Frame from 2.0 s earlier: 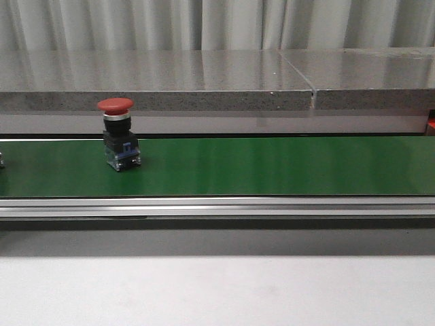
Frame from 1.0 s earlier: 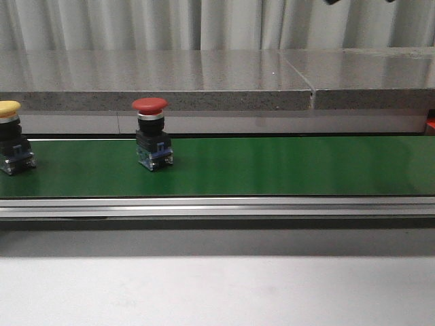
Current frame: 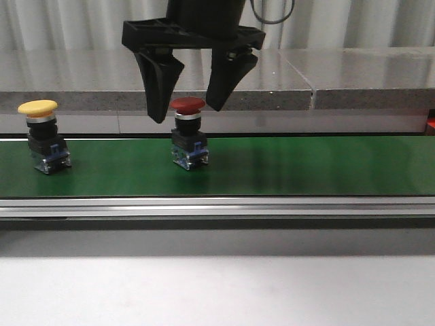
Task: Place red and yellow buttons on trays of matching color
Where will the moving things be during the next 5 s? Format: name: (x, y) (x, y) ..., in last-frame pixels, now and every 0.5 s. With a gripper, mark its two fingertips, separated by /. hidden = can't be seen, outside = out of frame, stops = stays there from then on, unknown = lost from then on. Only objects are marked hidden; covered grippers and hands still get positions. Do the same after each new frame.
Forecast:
red push button: (189, 133) (200, 122) (240, 73) (326, 32) hidden hidden hidden hidden hidden hidden hidden
yellow push button: (46, 137) (62, 137) (79, 137) (98, 136) (118, 136) (135, 136) (155, 136) (174, 136) (190, 136) (206, 136) (222, 136)
robot's right gripper: (177, 112)/(220, 104) (192, 120)/(216, 116) (229, 64)/(255, 61) (355, 24)/(382, 22) outside outside outside outside outside outside outside

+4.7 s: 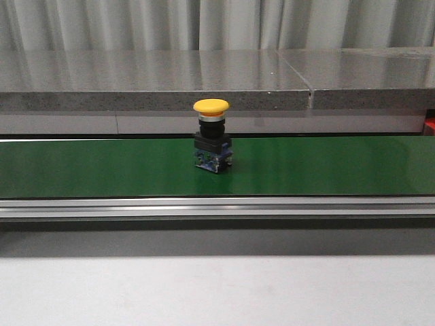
yellow push button: (212, 136) (229, 135) (247, 135) (264, 134) (285, 134) (299, 124) (302, 96) hidden hidden hidden hidden
robot's right gripper: outside outside outside (364, 58)/(403, 58) (309, 110)/(338, 108) (294, 124)/(312, 121) (349, 66)/(375, 69) outside stops

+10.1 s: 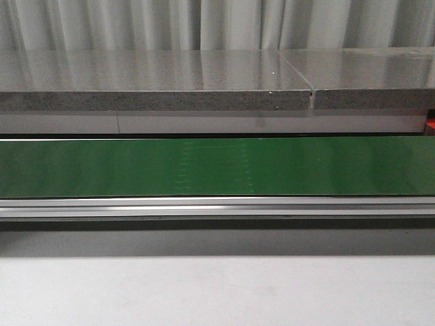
yellow push button: hidden hidden hidden hidden hidden hidden hidden hidden (1, 152) (5, 146) (14, 139)

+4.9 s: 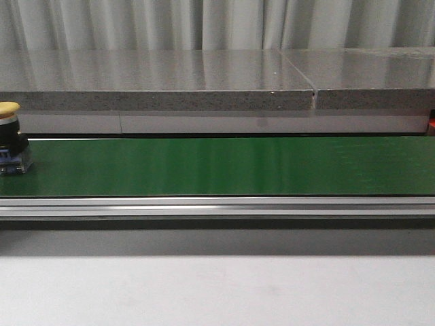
yellow push button: (11, 139) (25, 139) (40, 139) (57, 138) (76, 138) (96, 138) (115, 138) (134, 137) (153, 137) (171, 137) (186, 135)
red push button with yellow tab: hidden hidden hidden hidden hidden hidden hidden hidden (14, 140) (28, 139) (43, 139)
robot's right gripper: outside outside outside outside outside outside outside outside (301, 5)/(350, 11) (193, 87)/(241, 85) (186, 126)/(213, 123)

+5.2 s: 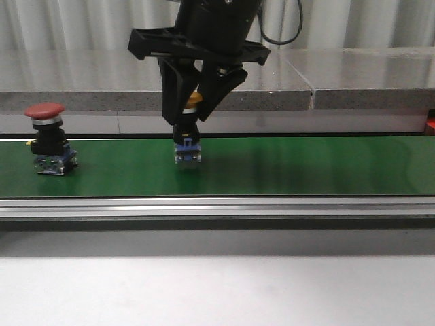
yellow push button: (187, 130) (237, 61) (433, 61) hidden hidden hidden hidden hidden hidden hidden hidden
red push button with yellow tab: (50, 139) (69, 139) (87, 139) (108, 139) (128, 139) (149, 138) (168, 138) (184, 138) (204, 138) (223, 137) (243, 137)
robot's right gripper: (185, 117)/(209, 115) (233, 48)/(261, 52) outside outside outside outside outside outside outside outside (406, 25)/outside

